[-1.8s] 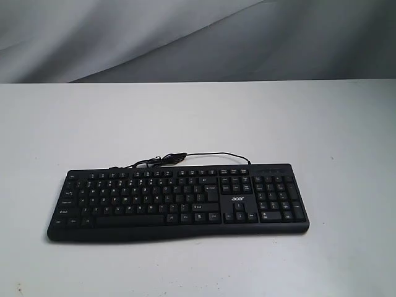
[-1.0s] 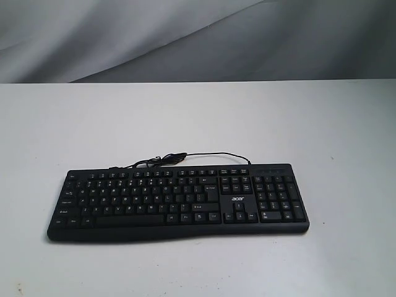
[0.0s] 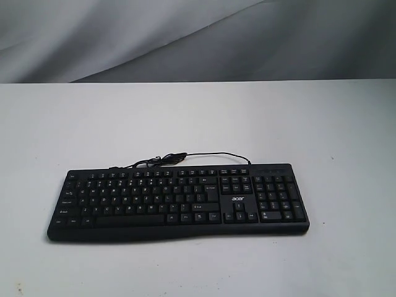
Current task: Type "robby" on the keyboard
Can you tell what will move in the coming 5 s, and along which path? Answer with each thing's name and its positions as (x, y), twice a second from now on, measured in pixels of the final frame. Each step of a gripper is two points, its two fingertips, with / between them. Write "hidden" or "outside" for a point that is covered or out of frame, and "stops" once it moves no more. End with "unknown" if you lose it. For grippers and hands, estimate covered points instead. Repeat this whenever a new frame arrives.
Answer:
robot's right gripper: outside (343, 19)/(343, 19) (141, 145)/(141, 145) (105, 175)/(105, 175) (106, 181)/(106, 181) (107, 184)/(107, 184) (107, 185)/(107, 185) (108, 186)/(108, 186) (135, 175)/(135, 175) (164, 188)/(164, 188) (160, 182)/(160, 182)

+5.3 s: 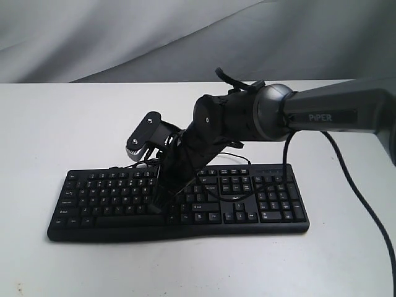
robot's right gripper: (161, 182)/(161, 182) (161, 183)/(161, 183) (147, 172)/(147, 172) (120, 198)/(120, 198) (122, 203)/(122, 203) (124, 206)/(124, 206) (118, 193)/(118, 193) (121, 200)/(121, 200) (124, 206)/(124, 206) (122, 187)/(122, 187) (126, 174)/(126, 174)

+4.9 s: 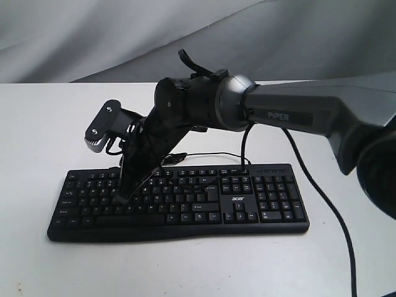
robot's right gripper: (126, 173)/(126, 173) (128, 180)/(128, 180) (130, 184)/(130, 184) (131, 187)/(131, 187) (126, 168)/(126, 168) (128, 29)/(128, 29) outside outside stops

